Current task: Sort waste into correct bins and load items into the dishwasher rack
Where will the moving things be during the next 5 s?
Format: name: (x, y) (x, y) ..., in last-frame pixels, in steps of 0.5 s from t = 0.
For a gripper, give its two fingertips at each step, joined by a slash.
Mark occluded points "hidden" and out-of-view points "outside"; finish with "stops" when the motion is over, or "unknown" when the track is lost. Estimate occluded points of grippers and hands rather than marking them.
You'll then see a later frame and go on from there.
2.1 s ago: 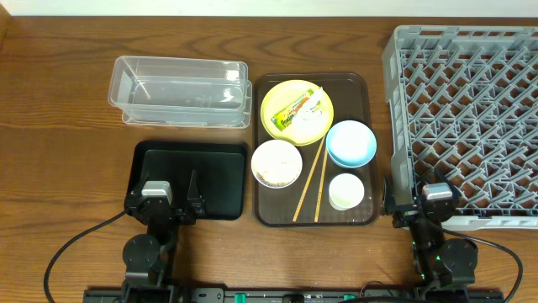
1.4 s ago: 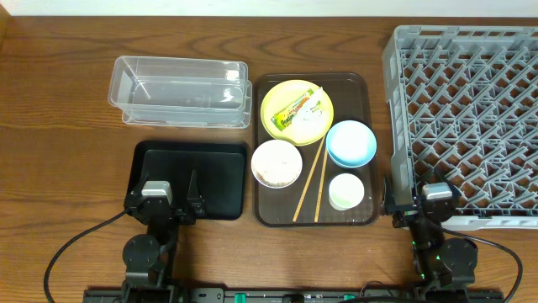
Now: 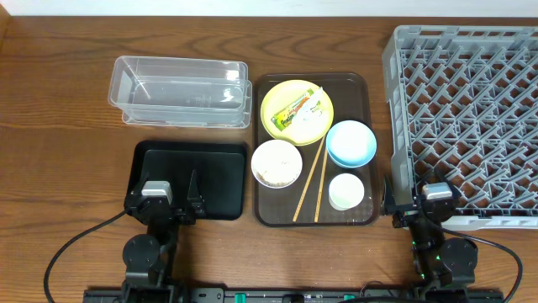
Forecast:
crumpled white napkin: (308, 110) (308, 110) (308, 110) (308, 110) (308, 110) (308, 110) (308, 109) hidden hidden hidden (204, 103)
robot's left gripper: (149, 173)/(193, 172) (151, 176)/(194, 175) (152, 167)/(197, 166) (168, 155)/(209, 154) (222, 87)/(262, 99) (285, 102)/(313, 118) (292, 119)/(304, 126) (291, 123)/(292, 123) (220, 84)/(221, 85) (215, 87)/(231, 90) (267, 89)/(289, 102)
robot's right gripper: (386, 175)/(433, 169) (387, 177)/(433, 174) (391, 167)/(438, 167) (392, 151)/(440, 151) stops

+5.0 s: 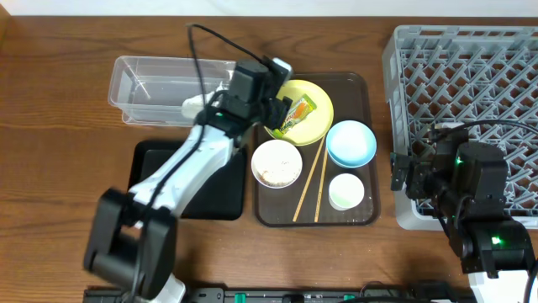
green and orange snack wrapper: (293, 116) (293, 113) (294, 100) (246, 93) (208, 87) stops
pale pink bowl: (277, 163) (277, 165) (277, 170) (277, 170) (277, 170) (277, 170) (277, 170) (277, 170) (277, 169) (278, 168) (255, 170)
robot's left gripper: (267, 89)/(289, 102) (273, 113)/(292, 125) (282, 114)/(283, 115) (214, 76)/(215, 77) (181, 81)/(203, 82) (255, 122)/(289, 129) (287, 166)/(306, 172) (289, 170)/(307, 176) (295, 167)/(306, 171) (302, 175)/(303, 176) (276, 163)/(277, 163)

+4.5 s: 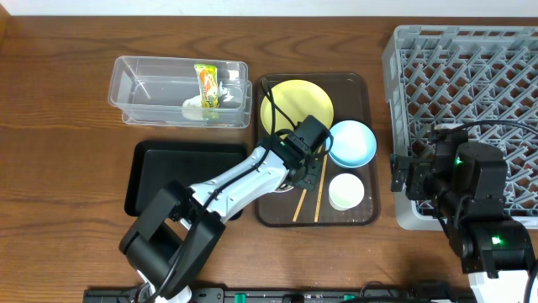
pale pink bowl: (278, 168) (255, 170) (233, 171) (223, 168) (223, 163) (221, 162) (219, 160) (231, 159) (257, 163) (283, 167) (283, 167)
rice leftovers: (278, 175) hidden hidden hidden (211, 178) stops
white cup: (346, 191) (346, 191) (346, 191) (346, 191) (346, 191) (346, 191) (346, 191) (346, 191) (346, 191) (346, 191) (361, 191)
robot's left gripper: (302, 175)/(303, 176) (276, 163)/(277, 163) (238, 161)/(238, 161) (223, 149)/(223, 148) (216, 140)/(216, 139) (215, 140)/(215, 139) (210, 138)/(210, 137) (243, 131)/(244, 131) (298, 166)/(299, 166) (294, 169)/(310, 176) (315, 160)/(331, 169)

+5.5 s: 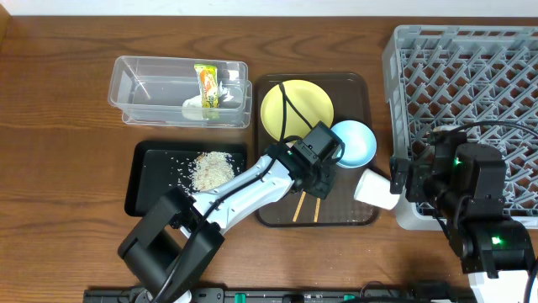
white cup: (377, 190) (367, 200) (357, 211) (358, 211) (360, 210) (338, 182) (317, 154) (295, 126) (310, 140) (318, 147) (345, 141)
robot's left gripper: (317, 179)/(325, 183) (331, 174)/(343, 180) (343, 192)/(355, 193) (345, 205)/(354, 204) (355, 215)/(363, 214) (361, 202)/(366, 203) (355, 197)/(356, 198) (297, 124)/(298, 124) (311, 143)/(311, 143) (313, 147)/(313, 147) (296, 143)/(308, 139)
robot's right gripper: (391, 160)/(438, 160) (391, 160)/(438, 160) (391, 160)/(438, 160) (391, 161)/(438, 161) (391, 161)/(438, 161) (391, 162)/(438, 162) (392, 162)/(439, 162) (363, 160)/(396, 151) (326, 165)/(340, 142) (322, 164)/(327, 144) (329, 153)/(341, 140)

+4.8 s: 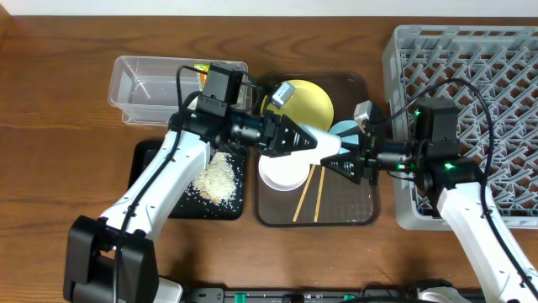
white cup: (316, 145) (389, 135) (451, 149) (455, 173) stops
light blue bowl: (351, 144) (351, 144) (351, 144) (351, 144) (351, 144) (351, 144) (351, 144) (352, 134) (395, 58) (417, 42) (432, 45)
robot's left gripper: (311, 146)/(316, 144) (246, 148)/(265, 144) (206, 145)/(230, 143) stops
robot's right gripper: (322, 159)/(328, 141) (374, 148)/(394, 142) (458, 155)/(484, 163) (445, 165)/(479, 177) (440, 158)/(473, 171) (384, 118)/(410, 119) (367, 135)/(378, 136) (372, 139)/(372, 139) (437, 43)/(437, 43) (480, 22)/(480, 22) (462, 45)/(462, 45)

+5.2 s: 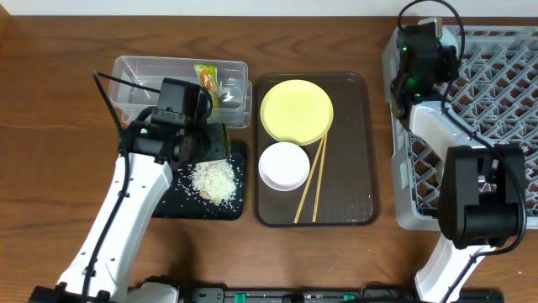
pale pink bowl: (283, 167) (283, 167) (283, 167) (291, 163) (387, 67) (439, 43) (469, 47) (475, 58) (458, 72) stops
light blue bowl: (438, 46) (427, 60) (417, 73) stops
robot's left gripper: (204, 145)/(228, 143) (204, 146)/(228, 144) (177, 159)/(205, 153) stops
robot's right gripper: (451, 54)/(451, 54) (395, 86)/(422, 82) (312, 145)/(331, 139) (308, 159)/(308, 159) (428, 54)/(428, 54) outside (518, 56)/(518, 56) (483, 74)/(483, 74) (414, 66)/(441, 63) (328, 100)/(345, 100) (328, 110)/(328, 110)

